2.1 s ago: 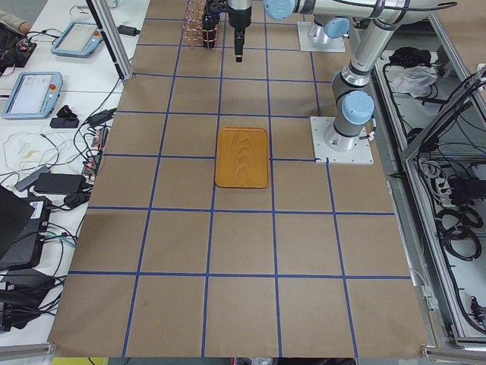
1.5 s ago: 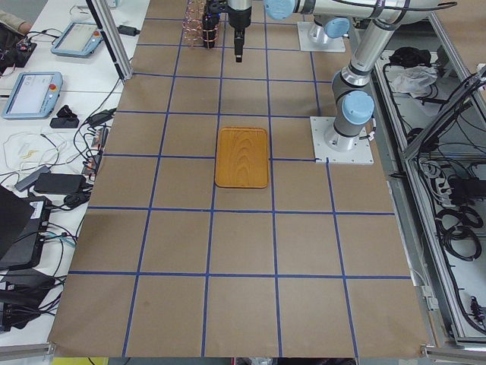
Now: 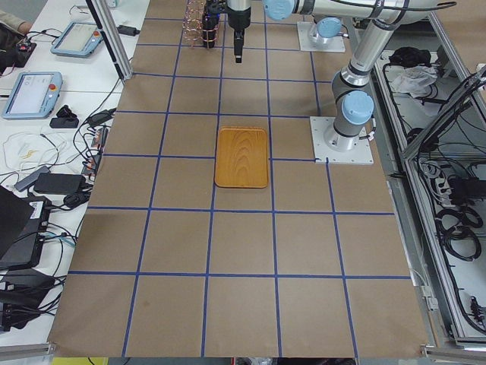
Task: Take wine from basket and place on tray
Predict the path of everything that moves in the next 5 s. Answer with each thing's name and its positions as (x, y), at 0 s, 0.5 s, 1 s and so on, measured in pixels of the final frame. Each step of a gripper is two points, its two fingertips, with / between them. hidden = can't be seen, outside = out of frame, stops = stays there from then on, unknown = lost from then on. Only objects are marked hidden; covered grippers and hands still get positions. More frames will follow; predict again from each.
dark wine bottle: (211, 18) (211, 18) (211, 18) (210, 8) (212, 8) (214, 15) (221, 45) (228, 74) (233, 77) (243, 79) (252, 80)
robot's left gripper: (239, 63)/(240, 48) (239, 63)/(240, 48) (239, 63)/(240, 49) (238, 63)/(239, 49) (238, 65)/(239, 50) (238, 69)/(239, 54) (238, 72)/(239, 56) (238, 74)/(238, 58) (237, 79)/(237, 63) stops
robot's right gripper: outside outside outside outside outside outside (231, 30)/(234, 26) (231, 57)/(234, 53) (234, 62)/(236, 58) (245, 62)/(248, 57) (255, 65)/(257, 60)

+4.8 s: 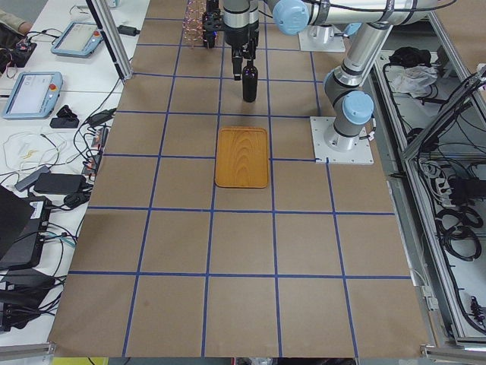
robot's left gripper: (238, 80)/(237, 63) (238, 81)/(238, 65) (238, 82)/(239, 65) (238, 82)/(239, 65) (238, 81)/(239, 64) (240, 72)/(241, 56) (249, 56)/(252, 42) (256, 61)/(260, 46) (256, 66)/(260, 53) (259, 71)/(262, 59) (259, 72)/(262, 62)
robot's right gripper: (251, 64)/(253, 60) (257, 65)/(260, 60) (259, 66)/(262, 61) (258, 67)/(264, 58) (249, 51)/(257, 40) (239, 8)/outside outside stops

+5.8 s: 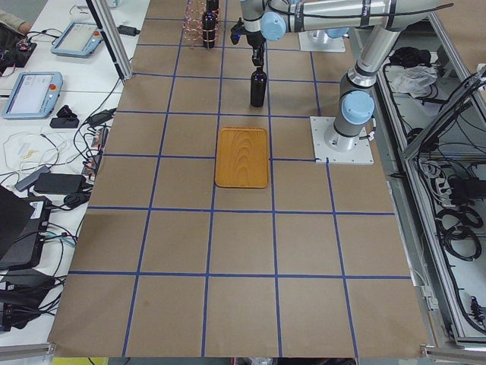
dark wine bottle: (258, 84) (246, 85) (237, 93) (238, 117) (239, 134) (240, 137) stops
robot's left gripper: (261, 71)/(262, 66) (253, 65)/(254, 60) (237, 82)/(239, 77) (239, 112)/(242, 106) (240, 121)/(243, 115) (240, 125)/(243, 119) (240, 127)/(244, 120) (239, 127)/(246, 113) (244, 115)/(248, 97) (243, 82)/(244, 66) (245, 65)/(247, 50)

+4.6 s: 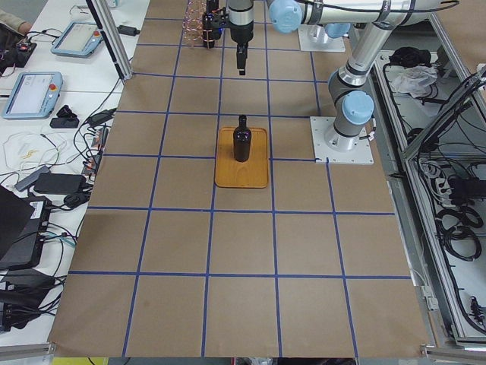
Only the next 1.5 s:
robot's left gripper: (243, 75)/(245, 60) (246, 61)/(248, 46) (250, 56)/(251, 40) (251, 56)/(252, 40)

